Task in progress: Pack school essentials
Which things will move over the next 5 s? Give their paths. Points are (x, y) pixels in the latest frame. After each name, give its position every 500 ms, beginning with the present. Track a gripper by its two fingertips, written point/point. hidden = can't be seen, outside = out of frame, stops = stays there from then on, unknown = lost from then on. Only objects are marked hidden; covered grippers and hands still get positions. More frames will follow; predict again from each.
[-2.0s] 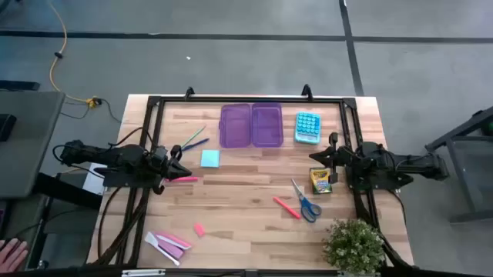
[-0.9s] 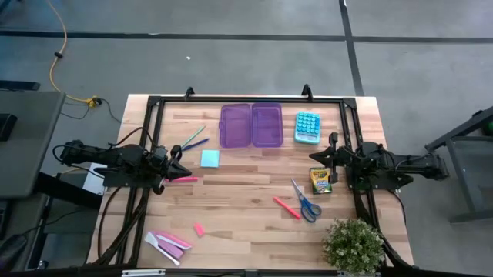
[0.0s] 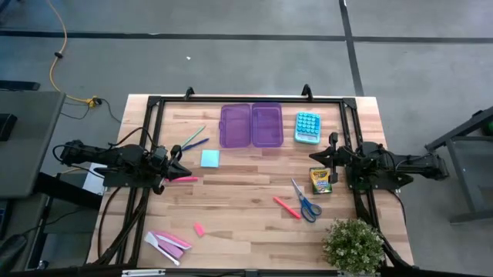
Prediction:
robot's right gripper: (308, 156)/(308, 156) (308, 156)/(308, 156) (308, 156)/(308, 156) (308, 154)/(308, 154) (325, 132)/(325, 132) (326, 121)/(326, 121) (313, 127)/(314, 125) (314, 164)/(323, 158) (318, 173)/(323, 163) (319, 173)/(318, 162) (317, 173)/(316, 166)

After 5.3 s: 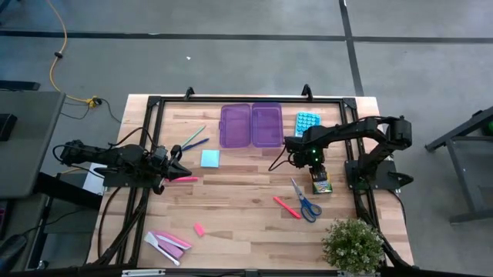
yellow crayon box: (321, 181) (321, 181) (321, 181) (316, 177) (299, 163) (281, 152) (273, 150) (272, 152) (270, 153) (267, 137) (266, 112)
robot's left gripper: (191, 175)/(191, 175) (191, 175)/(191, 175) (191, 175)/(191, 175) (191, 175)/(191, 175) (191, 175)/(191, 175) (191, 174)/(191, 174) (174, 130)/(173, 130) (193, 139)/(193, 139) (224, 149)/(224, 149) stops
robot's right gripper: (317, 174)/(316, 168) (317, 173)/(316, 170) (317, 172)/(317, 171) (315, 167)/(315, 167) (304, 153)/(304, 153) (285, 140)/(285, 140) (282, 141)/(282, 141) (280, 141)/(280, 141) (278, 142)/(278, 142) (276, 132)/(276, 132) (277, 104)/(277, 104)

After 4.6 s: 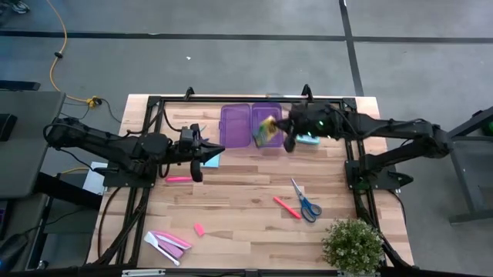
yellow crayon box: (266, 132) (267, 108) (267, 111) (267, 113) stops
robot's right gripper: (274, 122)/(274, 122) (277, 105)/(277, 105) (275, 113)/(275, 113) (276, 112)/(276, 112) (275, 111)/(278, 111) (276, 102)/(281, 101) (289, 120)/(289, 119) (301, 139)/(301, 139) (299, 139)/(299, 139) (303, 169)/(303, 169) (325, 199)/(325, 199)

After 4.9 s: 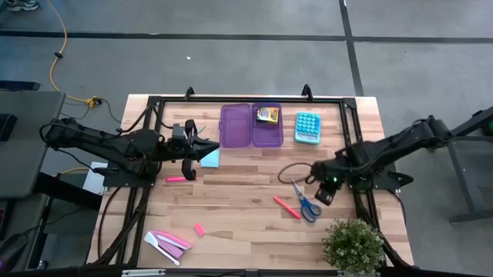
blue-handled scissors: (307, 203) (307, 203) (307, 203) (305, 204) (303, 204) (304, 204) (304, 202) (305, 199) (302, 183) (292, 154) (293, 146)
robot's right gripper: (324, 195)/(324, 195) (322, 205)/(323, 204) (319, 206)/(324, 201) (317, 207)/(323, 202) (315, 208)/(320, 203) (314, 210)/(320, 205) (315, 208)/(319, 205) (318, 206)/(318, 205) (314, 188)/(314, 188) (292, 160)/(292, 160) (289, 150)/(289, 150)

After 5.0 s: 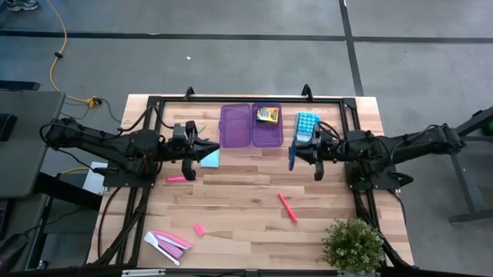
blue-handled scissors: (293, 146) (281, 128) (270, 124) (265, 124) (266, 125) (267, 125) stops
robot's right gripper: (289, 150)/(289, 150) (286, 135)/(286, 135) (283, 132)/(283, 132) (275, 136)/(275, 136) (274, 136)/(274, 136) (279, 132)/(279, 132) (279, 134)/(280, 133) (279, 133)/(281, 131) (265, 111)/(266, 110) (261, 108)/(261, 108) (259, 109)/(259, 109)

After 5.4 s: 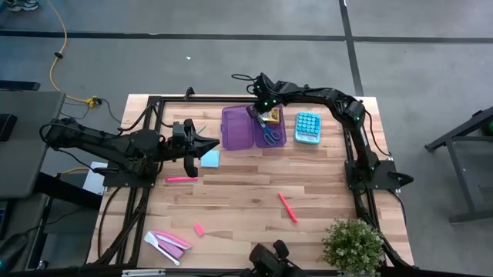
robot's right gripper: (256, 112)/(256, 112) (260, 114)/(260, 114) (275, 124)/(275, 124) (275, 125)/(275, 125) (277, 121)/(277, 121) (276, 124)/(276, 124) (277, 132)/(277, 132) (281, 117)/(281, 117) (293, 128)/(293, 128) (305, 134)/(305, 134) (302, 135)/(302, 135)

